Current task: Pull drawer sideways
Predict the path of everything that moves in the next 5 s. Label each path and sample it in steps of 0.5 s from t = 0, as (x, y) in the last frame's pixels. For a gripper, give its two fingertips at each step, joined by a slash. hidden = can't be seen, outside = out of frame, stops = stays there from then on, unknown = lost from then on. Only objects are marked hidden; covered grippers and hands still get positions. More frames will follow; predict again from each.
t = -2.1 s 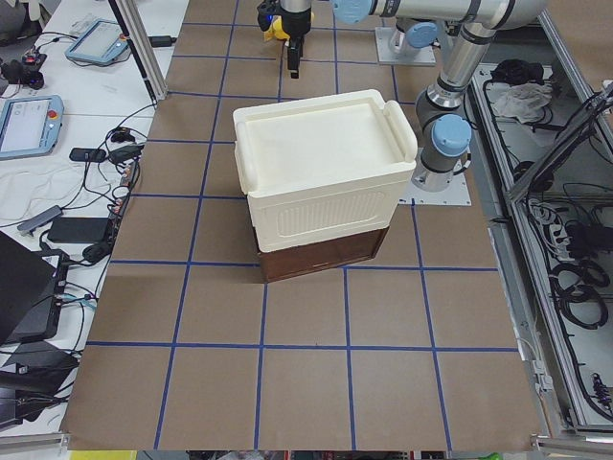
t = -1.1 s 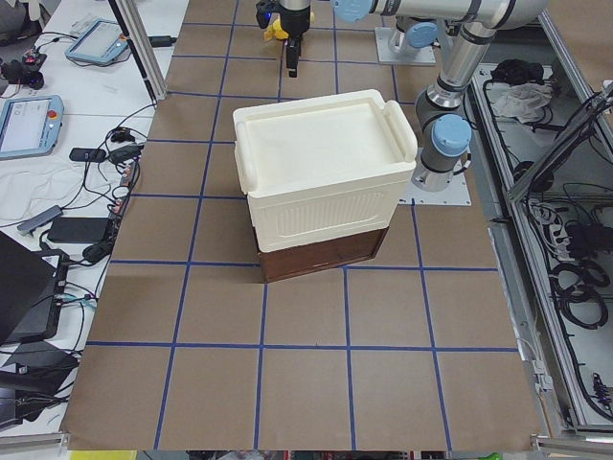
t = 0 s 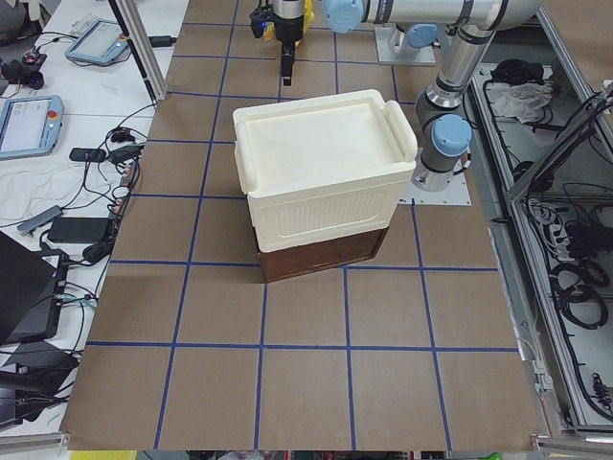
black two-finger gripper: (286, 85)/(286, 79) (285, 105)/(285, 97) (283, 125)/(283, 117) (280, 146)/(280, 138) (279, 155)/(279, 147) (281, 158)/(281, 150) (282, 160)/(282, 152) stops

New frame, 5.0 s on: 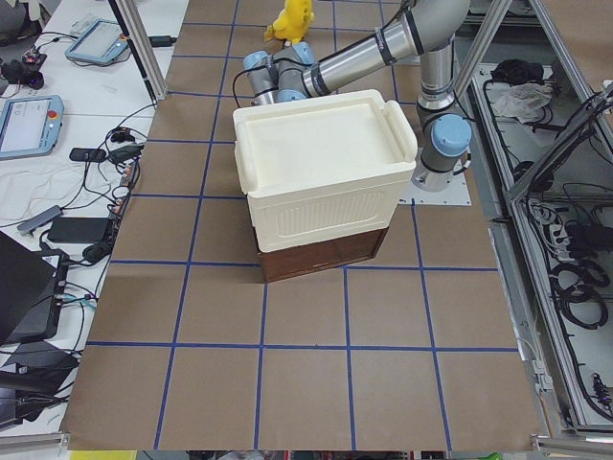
black two-finger gripper: (284, 164)/(284, 156) (285, 164)/(285, 157) (285, 165)/(285, 157) (285, 165)/(285, 157) (285, 165)/(285, 157) (285, 165)/(285, 157) (284, 163)/(284, 156) (284, 161)/(284, 153) (284, 158)/(284, 150) (284, 153)/(284, 145) (283, 147)/(283, 140)

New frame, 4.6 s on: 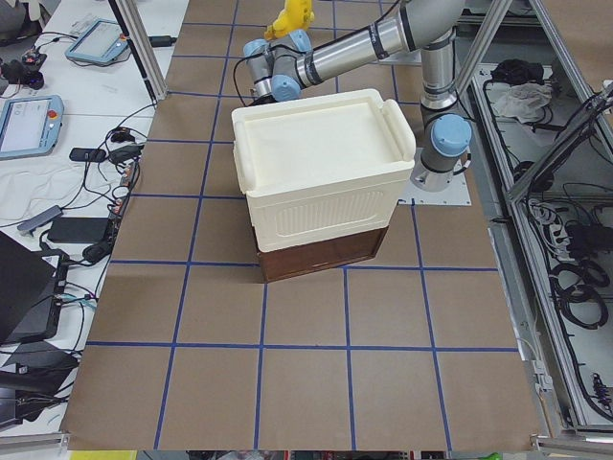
black two-finger gripper: (284, 151)/(284, 144) (283, 146)/(283, 139) (283, 141)/(283, 134) (283, 136)/(283, 130) (283, 133)/(283, 127) (283, 130)/(283, 124) (283, 122)/(283, 116) (283, 108)/(283, 102) (283, 93)/(282, 88) (281, 76)/(280, 69) (281, 67)/(281, 60)

